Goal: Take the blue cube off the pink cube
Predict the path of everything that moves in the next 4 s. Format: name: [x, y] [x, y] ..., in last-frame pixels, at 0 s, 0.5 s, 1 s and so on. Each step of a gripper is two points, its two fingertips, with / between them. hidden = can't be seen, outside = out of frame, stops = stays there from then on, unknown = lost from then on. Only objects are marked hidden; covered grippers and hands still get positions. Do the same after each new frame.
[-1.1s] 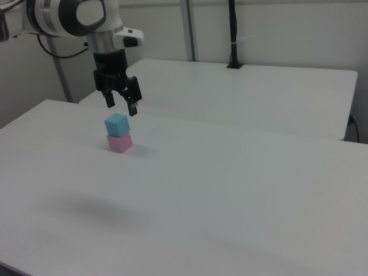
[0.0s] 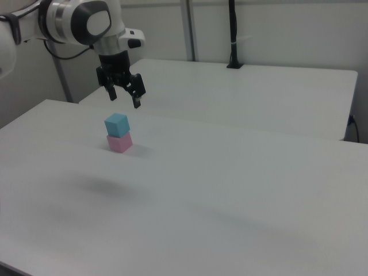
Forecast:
blue cube: [117, 125] [117, 125] [117, 125] [118, 124] [119, 121] [116, 131] [114, 152] [119, 174] [124, 196]
gripper: [137, 107]/[116, 100] [126, 110]/[107, 103] [126, 120]/[109, 114] [124, 121]/[108, 117] [125, 122]/[115, 120] [117, 100]/[106, 100] [123, 155]/[109, 155] [135, 185]/[121, 185] [140, 188]/[121, 188]

